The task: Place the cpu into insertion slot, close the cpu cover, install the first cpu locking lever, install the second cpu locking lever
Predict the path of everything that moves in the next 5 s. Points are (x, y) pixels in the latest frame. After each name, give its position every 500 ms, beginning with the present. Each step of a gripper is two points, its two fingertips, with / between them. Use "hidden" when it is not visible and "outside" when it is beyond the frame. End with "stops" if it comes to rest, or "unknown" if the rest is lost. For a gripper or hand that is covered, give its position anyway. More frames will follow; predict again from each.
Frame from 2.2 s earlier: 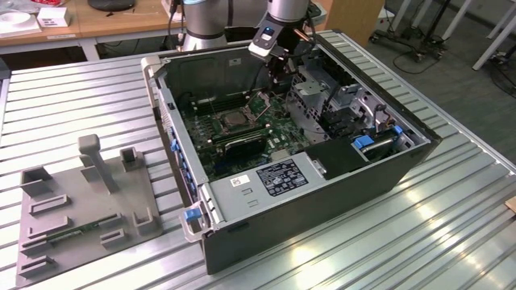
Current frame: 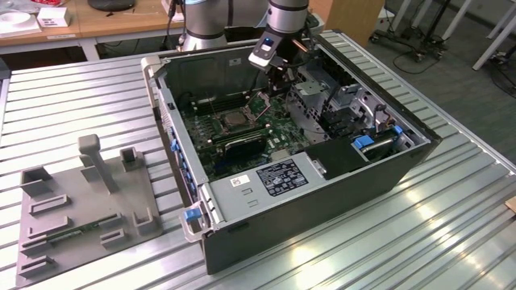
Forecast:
metal CPU socket cover: (257, 106) (257, 106) (257, 106) (256, 105) (256, 105) (254, 104) (252, 103) (247, 107) (243, 112) (238, 116) (235, 118)
gripper: (274, 98)/(274, 98) (274, 98)/(274, 98) (274, 98)/(274, 98) (273, 99)/(273, 99) (270, 99)/(270, 99) (267, 100)/(267, 100) (263, 101)/(263, 101) (259, 102)/(259, 102) stops

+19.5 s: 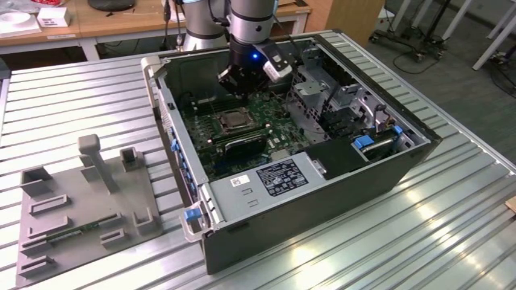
gripper: (244, 107)/(243, 107) (244, 107)/(244, 107) (245, 107)/(244, 107) (245, 107)/(245, 107) (245, 107)/(244, 107) (243, 107)/(243, 107) (239, 109)/(239, 109) (235, 111)/(235, 111) (232, 112)/(232, 112) (230, 114)/(230, 114) (229, 116)/(229, 116)

